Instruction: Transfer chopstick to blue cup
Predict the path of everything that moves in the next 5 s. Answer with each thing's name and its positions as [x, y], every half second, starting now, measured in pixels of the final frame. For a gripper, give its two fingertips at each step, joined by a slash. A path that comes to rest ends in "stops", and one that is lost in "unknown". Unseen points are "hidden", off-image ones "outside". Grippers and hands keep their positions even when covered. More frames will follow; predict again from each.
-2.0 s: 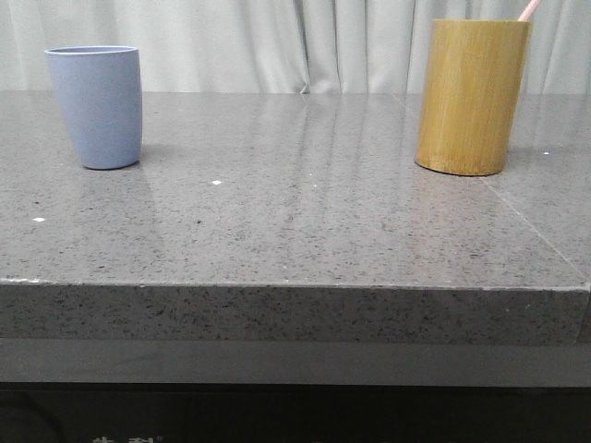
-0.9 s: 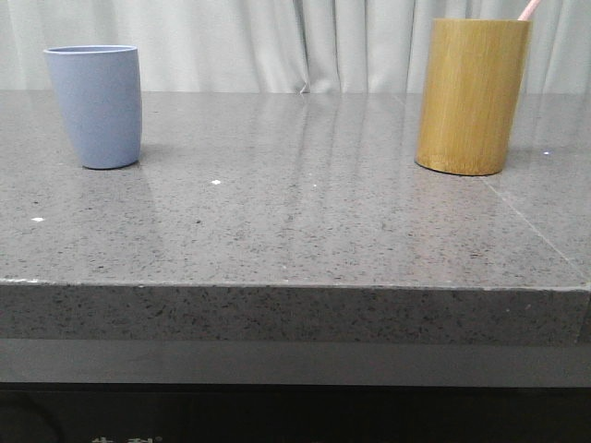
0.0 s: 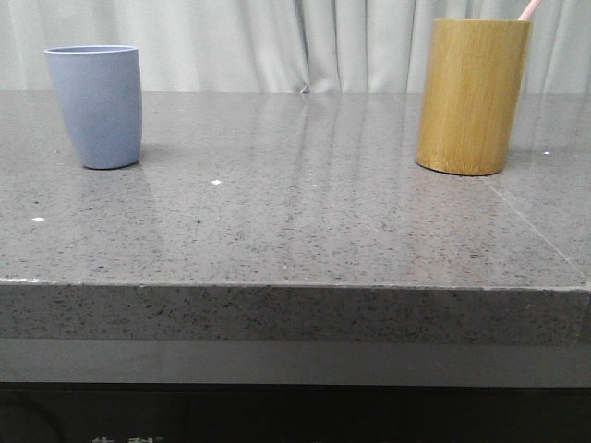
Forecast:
blue cup: [98, 107] [98, 107] [98, 107] [98, 107] [98, 105] [98, 99] [130, 88] [272, 56] [278, 77] [285, 98] [288, 110]
black gripper: outside outside outside outside [9, 21]/[55, 22] [30, 46]/[64, 43] [79, 57]/[101, 51] [223, 21]/[244, 17] [227, 18]/[260, 16] [232, 15]/[276, 14] [235, 13]/[285, 14]

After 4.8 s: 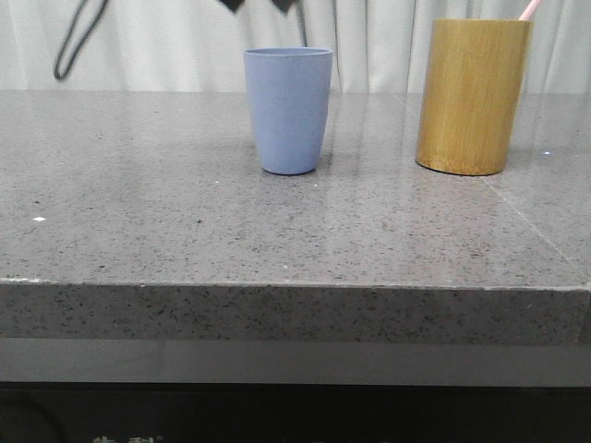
pink chopstick: [511, 41] [511, 41] [511, 41] [511, 41] [508, 35] hidden hidden [302, 20] [298, 30] [299, 40] [305, 41]

